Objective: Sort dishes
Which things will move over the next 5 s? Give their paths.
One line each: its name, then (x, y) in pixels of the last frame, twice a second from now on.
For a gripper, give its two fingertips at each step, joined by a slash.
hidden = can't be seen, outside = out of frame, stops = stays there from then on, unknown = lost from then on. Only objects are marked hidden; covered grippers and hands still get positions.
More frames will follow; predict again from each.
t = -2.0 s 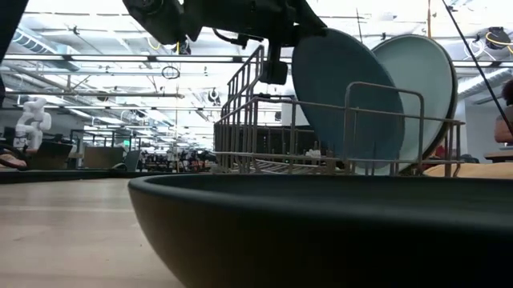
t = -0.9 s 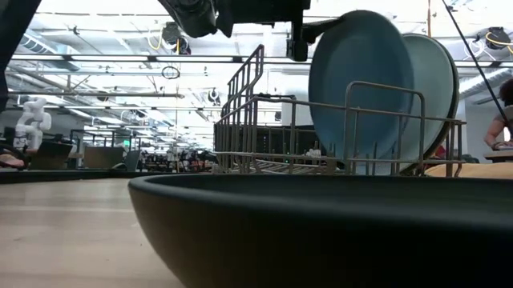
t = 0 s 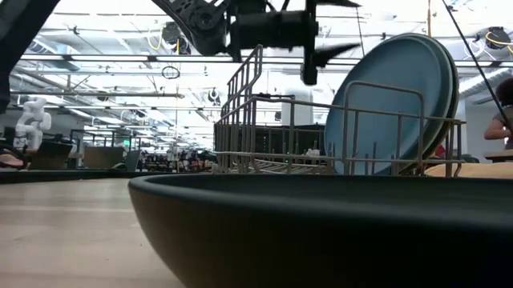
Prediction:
small dark green plate: hidden hidden hidden hidden hidden hidden hidden (431, 35) (317, 2) (299, 6) (297, 13)
robot's left gripper: (360, 41)/(364, 5) outside outside outside outside outside outside outside outside outside outside
robot's right gripper: outside outside outside outside outside outside outside (392, 45)/(392, 45) outside outside outside

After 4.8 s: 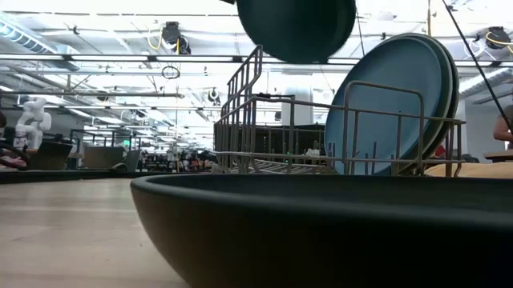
small dark green plate: (297, 12) (297, 14) (301, 19) (305, 24) (292, 72) (325, 91) (345, 103) (347, 110) (347, 116) (346, 122) (347, 122)
robot's left gripper: (237, 1)/(251, 2) outside (248, 5)/(250, 5) (258, 12)/(258, 12) (281, 35)/(281, 35) (323, 38)/(323, 39) (334, 63)/(334, 63) (338, 60)/(337, 65) (337, 53)/(336, 67) (326, 68)/(325, 80) (328, 84)/(327, 94)

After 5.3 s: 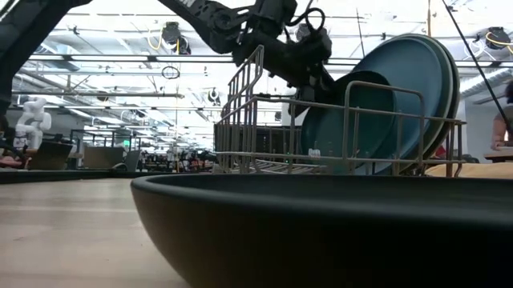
large blue plate: (385, 110) (403, 111) stops
small dark green plate: (349, 122) (366, 114) (370, 110) (371, 110) (370, 113) (368, 117) stops
wire dish rack: (337, 136) (354, 139) stops
large pale green plate: (399, 107) (415, 110) stops
robot's left gripper: (339, 89)/(339, 98) (357, 70)/(357, 71) (363, 62)/(363, 62) (356, 70)/(356, 71) (358, 70)/(358, 71) (352, 85)/(352, 87) (354, 83)/(353, 90) (350, 72)/(352, 85) (345, 81)/(347, 91) (330, 97)/(330, 107) (329, 29)/(329, 28)

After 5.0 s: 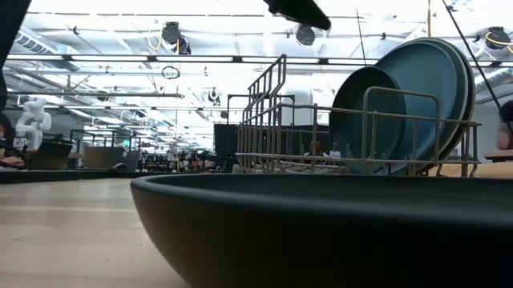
black shallow bowl: (363, 234) (363, 234) (363, 234) (363, 234) (357, 234) (335, 236) hidden hidden (330, 86) (334, 82) (337, 80)
robot's left gripper: (329, 29)/(329, 28) (274, 21)/(276, 10) (230, 152)/(243, 133) (249, 188)/(269, 171) (275, 230)/(298, 215) (307, 171)/(308, 170) outside (311, 22)/(311, 22) (336, 39)/(336, 39) (345, 17)/(345, 17) (329, 29)/(329, 29)

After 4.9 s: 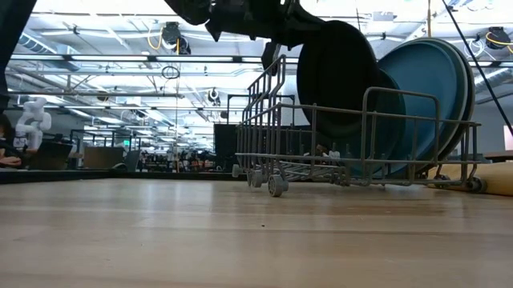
black shallow bowl: (337, 78) (337, 85) (338, 103) (344, 112) (349, 120) (350, 123) stops
robot's left gripper: (333, 28)/(333, 28) (330, 38)/(330, 38) (331, 59)/(331, 59) (333, 73)/(333, 74) (338, 64)/(335, 75) (341, 56)/(338, 70) outside outside outside outside outside

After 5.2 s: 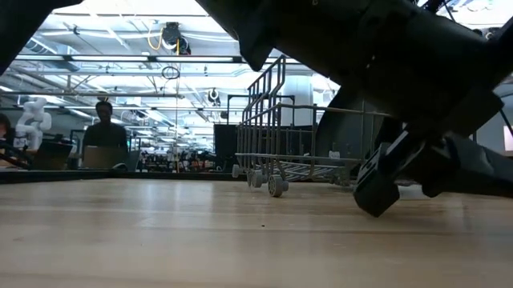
orange plate: hidden hidden hidden hidden (496, 173) (488, 145) (474, 126) (457, 112) (402, 130) (285, 0) hidden
robot's left gripper: outside outside outside outside (446, 121)/(446, 121) (417, 50)/(417, 50) (423, 8)/(423, 8) outside outside outside outside
robot's right gripper: outside outside outside outside outside outside (506, 51)/(472, 56) (453, 82)/(451, 82) (405, 48)/(405, 48) outside outside

